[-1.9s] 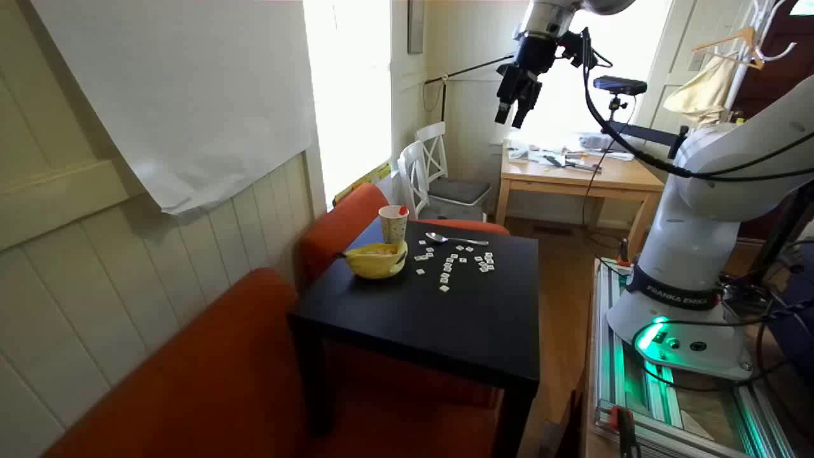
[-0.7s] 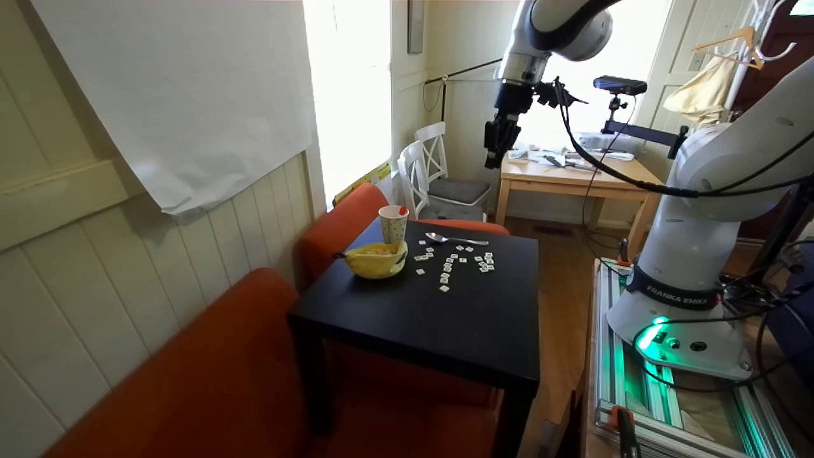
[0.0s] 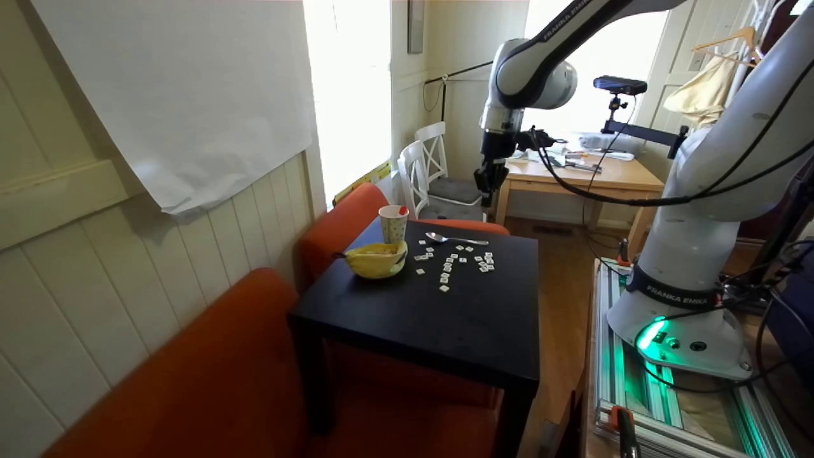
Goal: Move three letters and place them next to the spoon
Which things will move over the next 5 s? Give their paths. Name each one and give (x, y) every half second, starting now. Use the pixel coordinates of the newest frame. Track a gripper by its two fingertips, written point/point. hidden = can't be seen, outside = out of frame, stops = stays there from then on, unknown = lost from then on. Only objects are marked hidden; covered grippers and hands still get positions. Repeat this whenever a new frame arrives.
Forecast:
gripper: (486, 206)/(486, 206) (471, 226)/(471, 226) (462, 236)/(461, 236) (469, 250)/(468, 250) (452, 248)/(451, 247) (445, 248)/(445, 247) (451, 257)/(450, 257) (450, 258)/(449, 258) (446, 256)/(445, 256) (452, 248)/(451, 248) (455, 245)/(455, 245)

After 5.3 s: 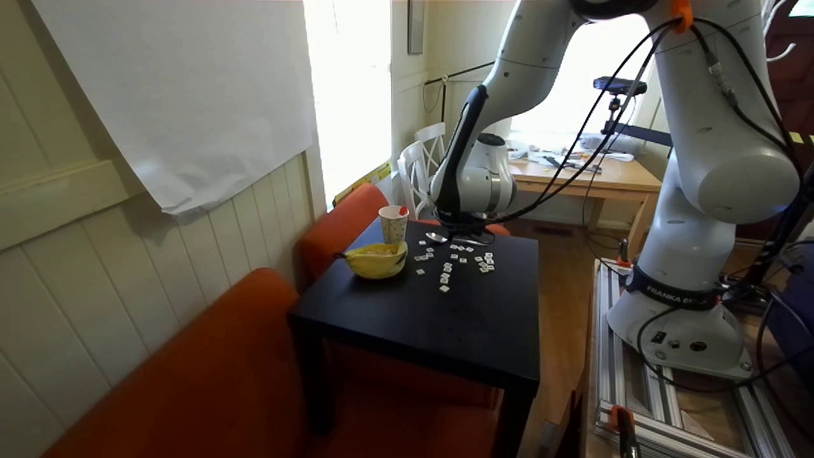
gripper: (450, 239)/(449, 239) (452, 219)/(451, 219) (474, 218)/(473, 218) (503, 226)/(502, 226) (511, 241)/(511, 241) (507, 246)/(507, 246) (494, 261)/(493, 261) (485, 265)/(485, 265) stops

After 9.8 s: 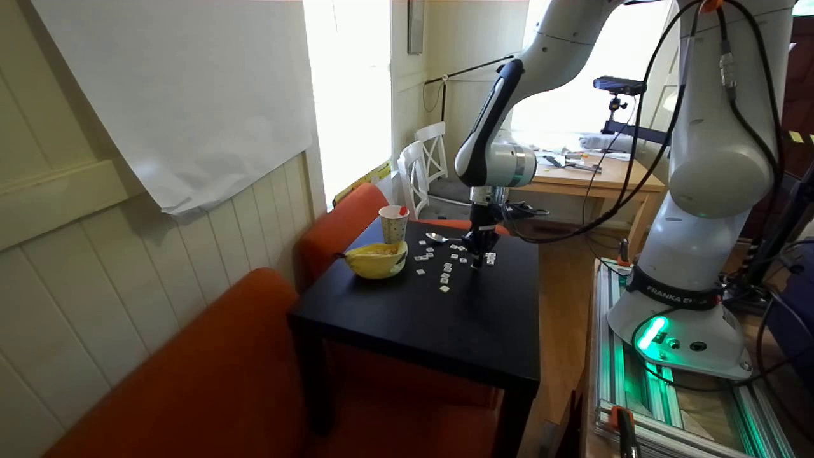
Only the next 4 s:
white letter tile: (474, 266) (470, 260) (466, 256) (460, 252) stops
gripper: (478, 267)/(477, 267) (472, 259)/(472, 259) (467, 254)/(466, 255) (461, 253)/(461, 253) (456, 251)/(455, 251) (452, 248)/(451, 248) (453, 216)/(452, 216) (479, 216)/(468, 216) (480, 202)/(457, 203)

